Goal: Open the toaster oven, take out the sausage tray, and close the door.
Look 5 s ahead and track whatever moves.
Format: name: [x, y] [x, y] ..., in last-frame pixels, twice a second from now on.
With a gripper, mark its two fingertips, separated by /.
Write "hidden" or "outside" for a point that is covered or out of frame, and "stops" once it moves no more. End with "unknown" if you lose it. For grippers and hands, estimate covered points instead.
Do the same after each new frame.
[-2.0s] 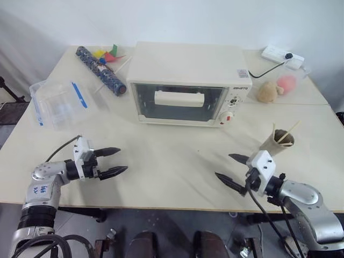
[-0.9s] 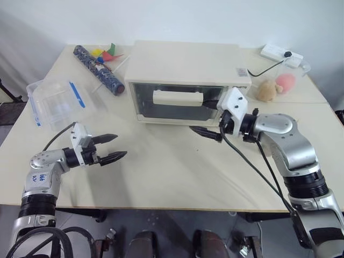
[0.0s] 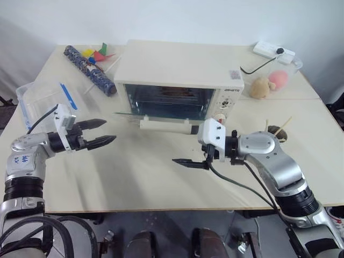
glass toaster oven door with white handle: [166, 119] [164, 123] [165, 124] [169, 125] [173, 126] [176, 128] [174, 136] [172, 144] [171, 144] stops
metal baking tray: [170, 92] [169, 92] [170, 92] [174, 93] [178, 93] [181, 93] [179, 93] [178, 92] [176, 92] [174, 92] [173, 93]
left gripper: [107, 121]/[117, 137] [101, 113]/[102, 117] [126, 111]/[127, 113] [133, 112]/[134, 115] [140, 113]/[141, 116] [146, 114]/[148, 118] [151, 126]/[152, 129] [151, 139]/[153, 142] [143, 133]/[147, 139] [134, 127]/[140, 137] [131, 121]/[138, 133]
right gripper: [184, 129]/[172, 160] [182, 133]/[170, 163] [182, 135]/[169, 165] [186, 136]/[173, 164] [191, 137]/[177, 163] [198, 138]/[185, 162] [224, 146]/[215, 173] [233, 132]/[228, 161] [210, 120]/[207, 140] [188, 108]/[186, 118] [174, 102]/[174, 106]

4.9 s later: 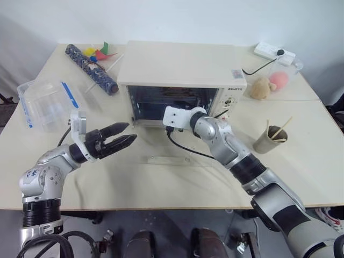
metal baking tray: [173, 92] [171, 97] [169, 101] [171, 108] [172, 114] [171, 116] [171, 116] [171, 116] [171, 114] [173, 123] [171, 128]
red sausage: hidden hidden [167, 91] [170, 99] [171, 104] [171, 106] [171, 106] [171, 106] [171, 105] [170, 114] [166, 117]
red sausage: hidden hidden [183, 89] [187, 96] [190, 101] [190, 103] [190, 105] [190, 105] [189, 102] [188, 109] [185, 111]
left gripper: [130, 124]/[137, 135] [137, 112]/[143, 123] [144, 101]/[150, 111] [142, 99]/[148, 110] [140, 100]/[146, 110] [137, 100]/[144, 110] [137, 99]/[143, 110] [137, 99]/[143, 110] [137, 99]/[143, 110] [137, 99]/[144, 108] [138, 106]/[142, 114]
right gripper: [174, 101]/[174, 105] [172, 107]/[172, 110] [170, 112]/[170, 115] [173, 121]/[173, 124] [175, 130]/[175, 132] [175, 137]/[175, 139] [177, 132]/[176, 142] [177, 123]/[177, 138] [178, 123]/[179, 131] [180, 132]/[180, 136] [179, 136]/[179, 140]

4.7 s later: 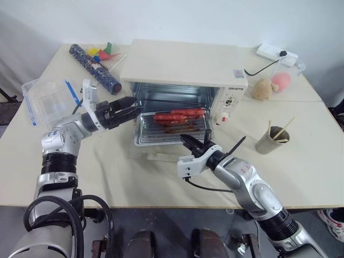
glass toaster oven door with white handle: [170, 143] [170, 143] [170, 143] [170, 143] [170, 143] [170, 143] [171, 143] [171, 144] [171, 143] [171, 139] [170, 136]
metal baking tray: [173, 126] [169, 129] [165, 131] [163, 134] [163, 137] [163, 142] [155, 142] [137, 142] [118, 151] [95, 158] [72, 165]
red sausage: [170, 117] [164, 117] [158, 118] [156, 120] [157, 123] [156, 129] [147, 130] [128, 130] [109, 140] [85, 149] [61, 157]
red sausage: [188, 112] [183, 111] [178, 110] [176, 111] [177, 114] [175, 120] [165, 119] [146, 116] [125, 125] [99, 132] [73, 138]
left gripper: [138, 98]/[144, 108] [139, 111]/[141, 118] [140, 123]/[138, 128] [144, 131]/[142, 137] [146, 138]/[144, 140] [146, 143]/[144, 145] [138, 144]/[136, 146] [120, 145]/[120, 148] [103, 156]/[102, 159] [82, 165]/[82, 168] [62, 174]/[63, 177]
right gripper: [180, 135]/[181, 139] [178, 137]/[178, 140] [176, 139]/[176, 142] [175, 142]/[175, 144] [175, 141]/[176, 150] [175, 142]/[176, 163] [186, 151]/[185, 176] [207, 159]/[205, 174] [211, 162]/[211, 164] [205, 156]/[205, 158] [198, 151]/[198, 152]

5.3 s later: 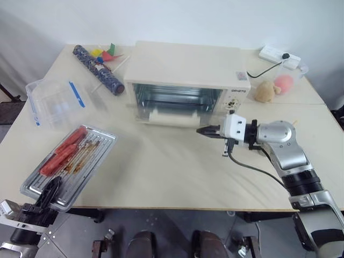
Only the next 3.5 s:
glass toaster oven door with white handle: [175, 114] [178, 102] [178, 102] [181, 102] [184, 102] [183, 101] [180, 101] [178, 101]
metal baking tray: [70, 167] [100, 167] [132, 154] [155, 155] [178, 155] [181, 159] [178, 159] [176, 159]
red sausage: [59, 160] [91, 156] [125, 140] [150, 141] [175, 143] [179, 147] [177, 147] [175, 147]
red sausage: [70, 140] [107, 140] [144, 128] [169, 134] [194, 140] [198, 146] [195, 146] [194, 146]
left gripper: [60, 176]/[61, 179] [86, 173]/[86, 175] [115, 155]/[115, 158] [139, 153]/[138, 155] [162, 151]/[161, 153] [156, 145]/[156, 149] [137, 135]/[139, 143] [124, 133]/[127, 149]
right gripper: [196, 130]/[196, 132] [193, 110]/[193, 112] [200, 129]/[200, 134] [220, 140]/[220, 154] [241, 150]/[241, 174] [243, 149]/[243, 175] [239, 148]/[240, 174] [234, 148]/[236, 174]

